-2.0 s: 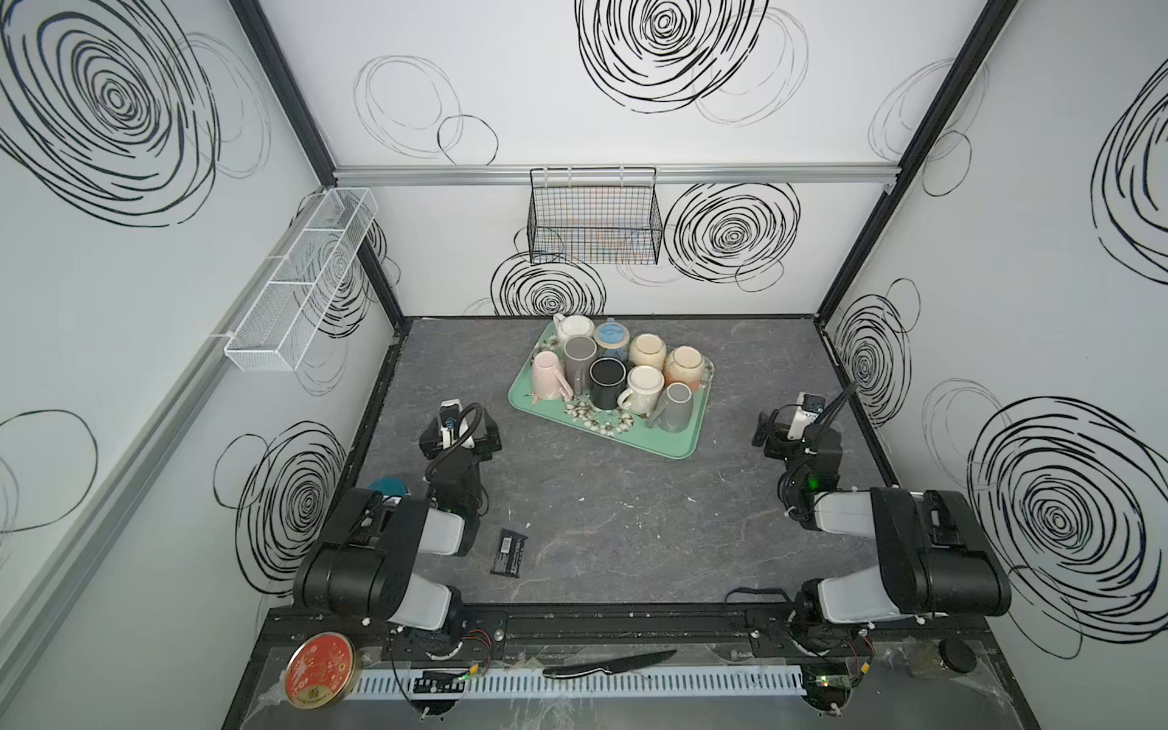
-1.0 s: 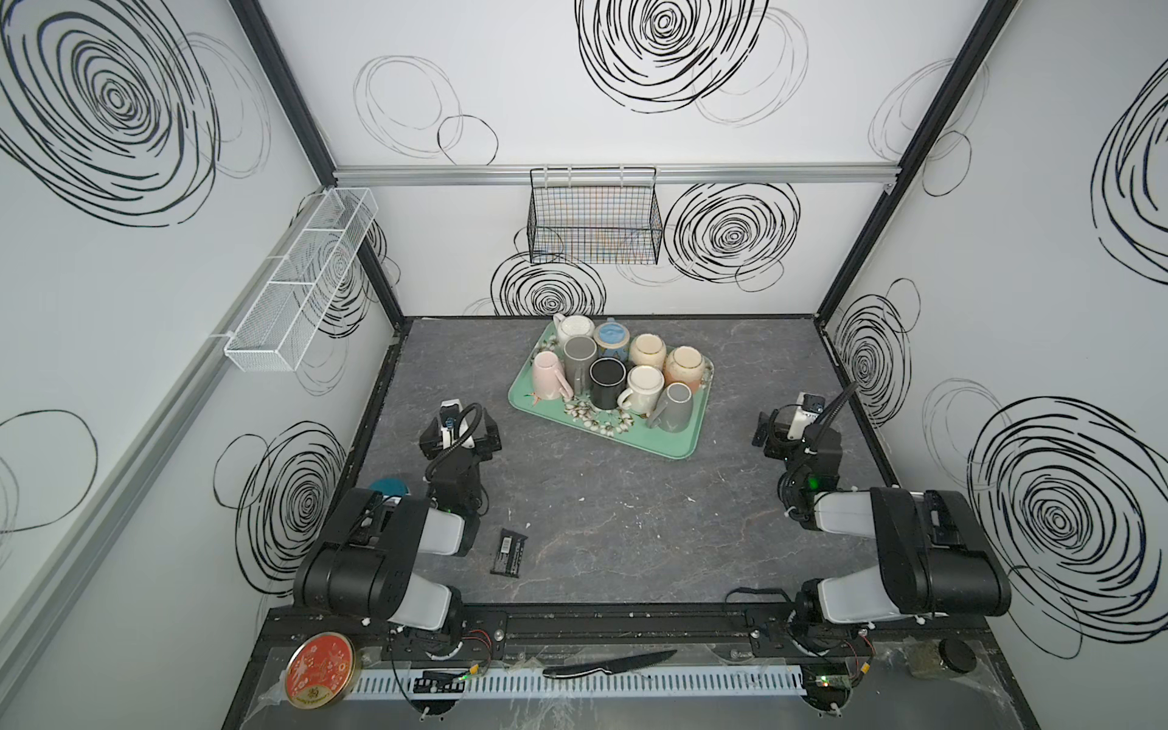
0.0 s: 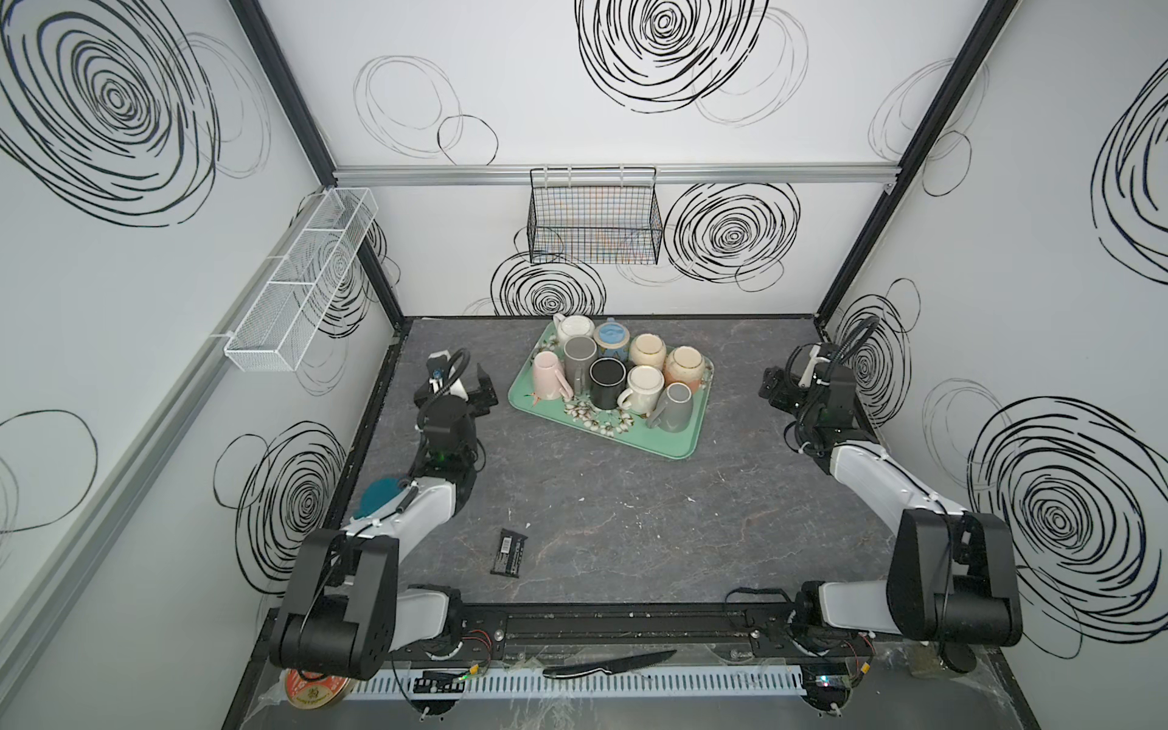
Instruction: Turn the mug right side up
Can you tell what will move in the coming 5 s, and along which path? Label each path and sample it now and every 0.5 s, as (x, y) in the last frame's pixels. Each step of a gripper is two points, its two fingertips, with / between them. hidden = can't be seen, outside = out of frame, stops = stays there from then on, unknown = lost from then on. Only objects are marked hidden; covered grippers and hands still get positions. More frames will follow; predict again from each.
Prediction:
green floral tray: (611, 389) (611, 389) (611, 389) (604, 386) (587, 378) (569, 370) stops
small gray mug: (673, 407) (673, 407) (673, 407) (667, 402) (650, 390) (633, 378) stops
white mug with red interior: (642, 391) (642, 391) (642, 391) (635, 387) (618, 377) (600, 367) stops
black mug: (608, 383) (608, 383) (608, 383) (601, 380) (584, 372) (567, 365) stops
pink mug: (549, 376) (549, 376) (549, 376) (543, 374) (526, 369) (509, 364) stops
tall gray mug: (580, 361) (580, 361) (580, 361) (573, 359) (555, 353) (536, 348) stops
wide white mug: (575, 334) (575, 334) (575, 334) (567, 332) (548, 327) (529, 322) stops
blue mug: (611, 343) (611, 343) (611, 343) (604, 340) (585, 333) (566, 326) (559, 324) stops
cream mug: (648, 354) (648, 354) (648, 354) (640, 351) (621, 343) (602, 336) (596, 333) stops
cream and orange mug: (684, 369) (684, 369) (684, 369) (677, 364) (658, 354) (639, 343) (632, 339) stops
left gripper: (427, 376)/(482, 369) (490, 344)/(513, 349) (502, 360)/(517, 376) (498, 365)/(511, 381) (479, 360)/(492, 376) (460, 355)/(473, 371) (460, 363)/(474, 380) (474, 373)/(489, 389) (527, 377)/(540, 391) (581, 381)/(592, 392) (599, 383)/(610, 392)
right gripper: (766, 372)/(808, 361) (732, 409)/(754, 391) (704, 420)/(726, 400) (689, 409)/(708, 387) (672, 396)/(688, 375) (655, 382)/(668, 362) (651, 378)/(662, 358) (652, 378)/(663, 357) (663, 387)/(676, 364) (675, 396)/(689, 371) (671, 418)/(687, 393)

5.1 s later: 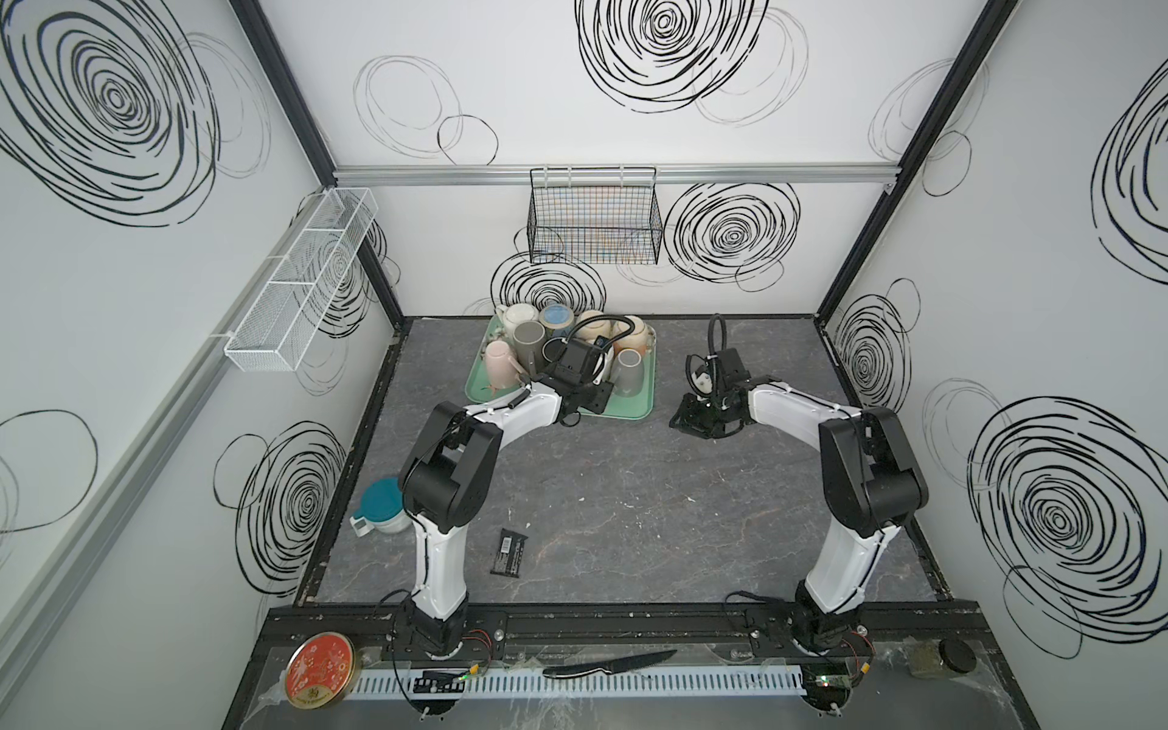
small gray mug: (626, 372) (628, 372) (631, 369) (627, 371) (622, 377) (613, 366) (607, 346) (605, 336) stops
left gripper: (600, 383)/(611, 392) (611, 378)/(622, 383) (615, 376)/(624, 381) (614, 381)/(622, 385) (607, 390)/(614, 393) (600, 380)/(607, 385) (597, 362)/(606, 367) (596, 355)/(605, 358) stops
right gripper: (670, 423)/(686, 398) (668, 423)/(686, 398) (668, 427)/(686, 403) (667, 421)/(689, 401) (655, 413)/(678, 397) (636, 402)/(656, 391) (623, 381)/(638, 385) (615, 366)/(627, 378) (610, 358)/(619, 369) stops

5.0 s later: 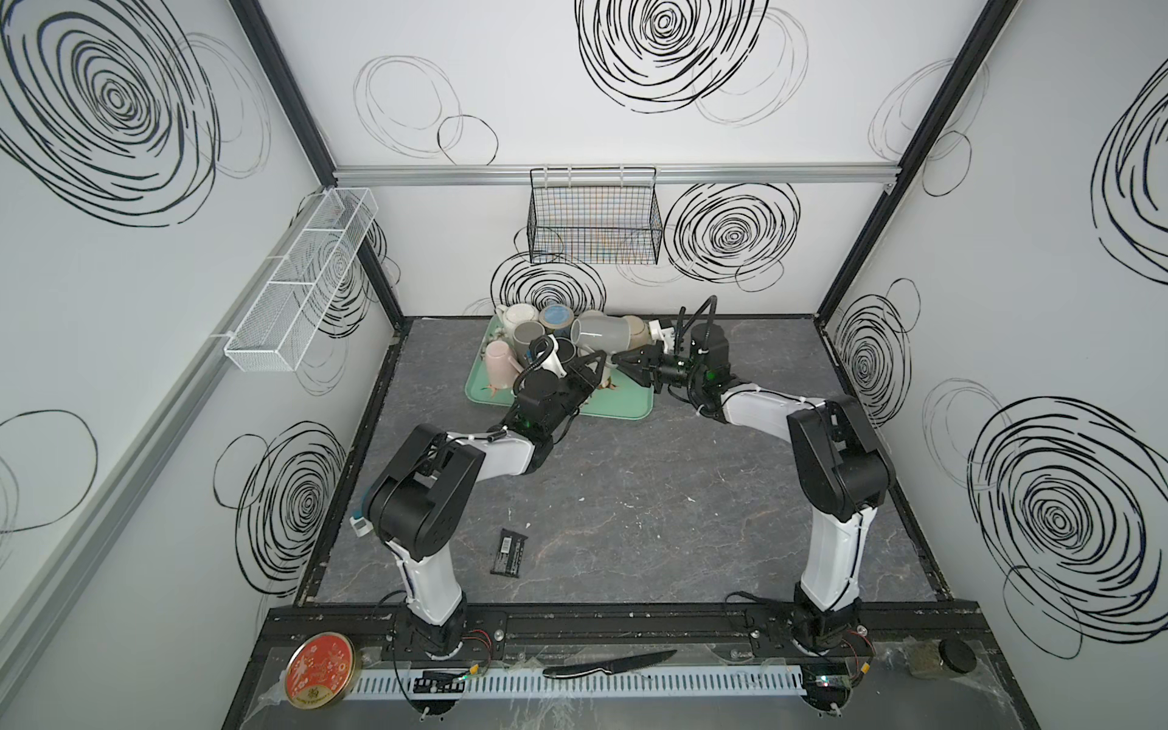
small gray mug: (602, 334) (610, 349) (635, 356) (687, 351) (709, 339) (690, 329) (677, 327) stops
left gripper: (597, 350)/(606, 356) (616, 370)/(626, 377) (616, 383)/(626, 390) (610, 386)/(623, 394) (605, 387)/(617, 396) (597, 391)/(608, 400) (594, 392)/(606, 401) (588, 385)/(601, 395) (573, 359)/(584, 370) (594, 344)/(606, 354) (613, 340)/(627, 347)
right gripper: (611, 358)/(617, 363) (622, 370)/(628, 368) (648, 376)/(653, 370) (694, 369)/(700, 365) (712, 355)/(719, 351) (693, 344)/(700, 341) (681, 341)/(688, 337) (675, 343)/(684, 337) (676, 360)/(689, 347) (680, 385)/(693, 368) (683, 413)/(697, 395)

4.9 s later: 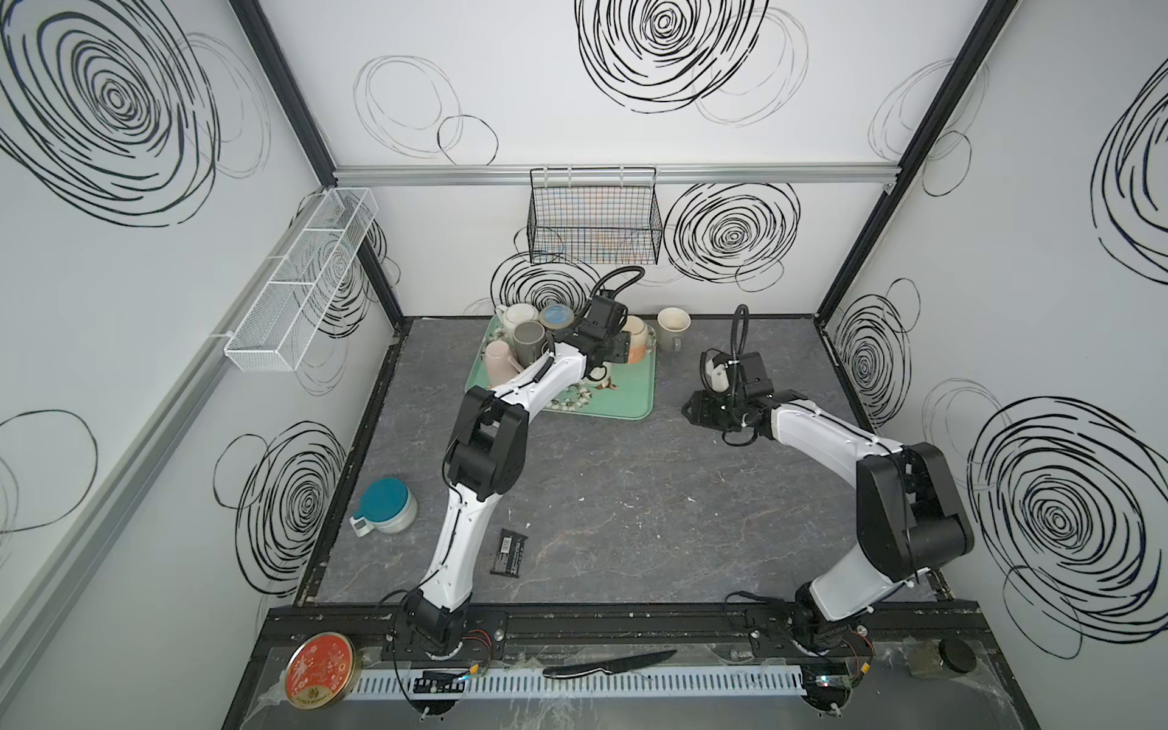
white mug with red interior: (595, 363) (596, 364) (598, 365) (609, 372) (619, 385) (623, 387) (626, 381) (626, 378) (622, 377) stops
left gripper: (613, 339)/(628, 347) (612, 341)/(626, 348) (610, 342)/(625, 348) (620, 354)/(635, 359) (628, 378)/(643, 383) (616, 391)/(630, 395) (618, 390)/(629, 393) (620, 388)/(630, 391) (615, 388)/(624, 392) (601, 390)/(610, 396) (602, 389)/(611, 393)
right gripper: (683, 412)/(697, 394) (684, 416)/(699, 398) (686, 420)/(700, 402) (686, 424)/(701, 406) (681, 428)/(697, 409) (666, 420)/(683, 400) (664, 419)/(682, 399) (663, 421)/(683, 401) (659, 418)/(679, 400) (649, 410)/(671, 395) (632, 403)/(646, 413)

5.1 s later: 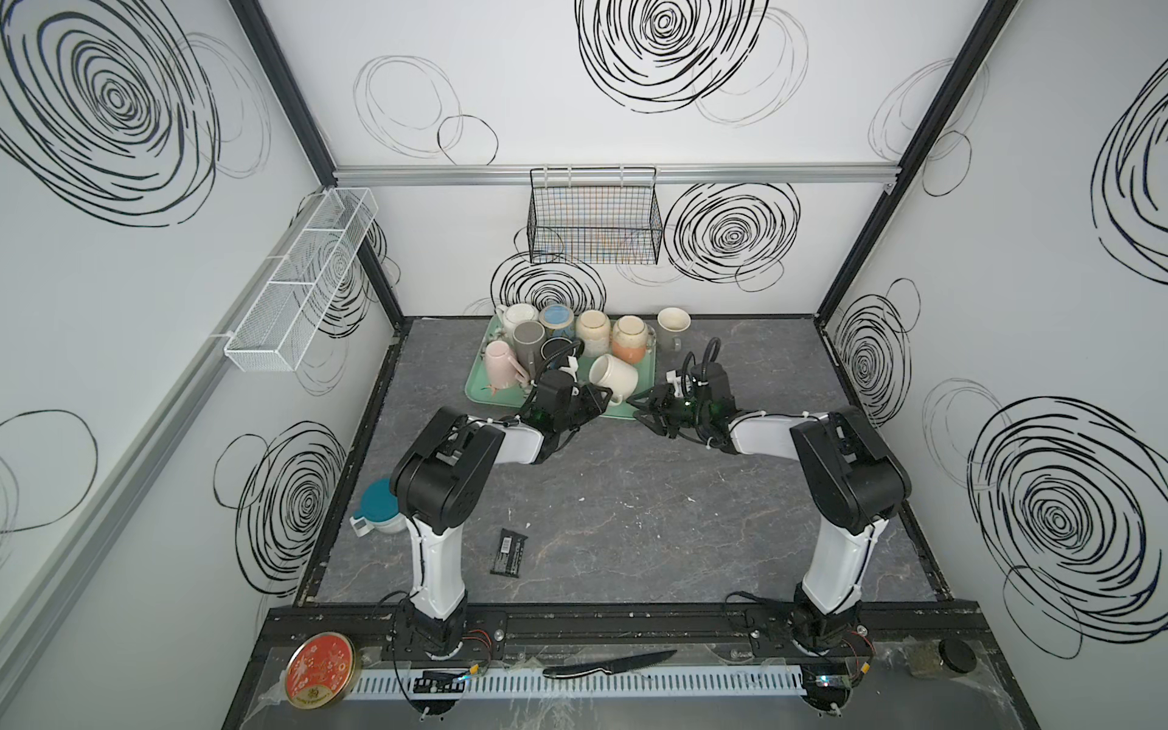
white mug with red interior: (613, 378) (620, 356) (620, 345) (628, 345) (660, 346) (712, 354) (719, 348) (714, 338) (709, 331) stops
left gripper: (602, 389)/(611, 392) (610, 372)/(619, 376) (611, 363)/(620, 367) (619, 363)/(628, 369) (637, 366)/(637, 382) (644, 357)/(643, 378) (634, 356)/(635, 377) (620, 358)/(624, 378) (608, 361)/(613, 381) (599, 370)/(604, 390) (591, 374)/(596, 394)
right gripper: (628, 401)/(641, 418) (622, 378)/(630, 392) (621, 369)/(631, 383) (628, 367)/(636, 376) (656, 368)/(665, 373) (709, 374)/(717, 378) (718, 367)/(725, 368) (715, 356)/(722, 354) (711, 347)/(718, 343) stops

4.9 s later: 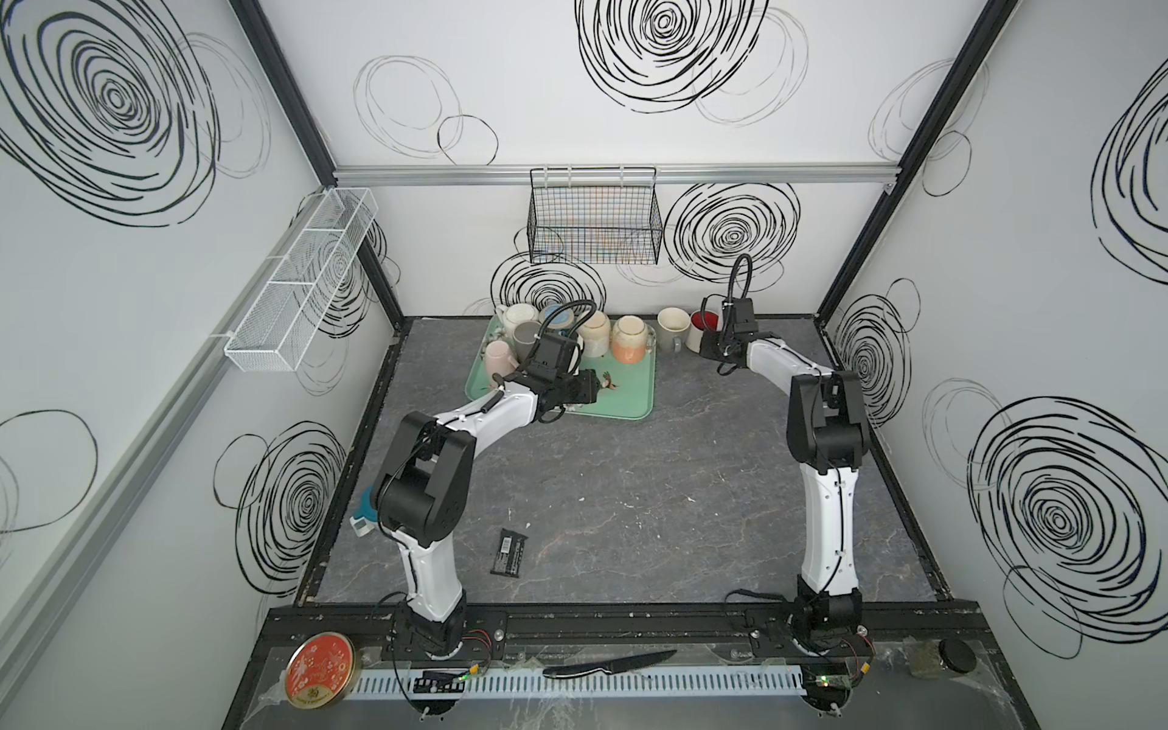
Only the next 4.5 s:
black mug: (560, 361) (560, 361) (560, 361) (560, 361) (560, 361) (560, 361) (562, 363) (591, 376) (605, 380) (619, 384)
left gripper: (591, 374)/(597, 394) (589, 372)/(593, 392) (569, 365)/(575, 385) (513, 346)/(522, 366) (540, 340)/(549, 356) (538, 341)/(548, 358) (544, 345)/(551, 360) (577, 365)/(582, 380) (597, 363)/(600, 379) (616, 360)/(617, 378)
right gripper: (704, 349)/(712, 345) (701, 350)/(712, 339) (706, 339)/(719, 319) (708, 360)/(721, 340) (681, 389)/(695, 370) (681, 387)/(697, 369) (681, 387)/(697, 369) (668, 387)/(686, 369) (663, 383)/(681, 366) (657, 379)/(676, 363)

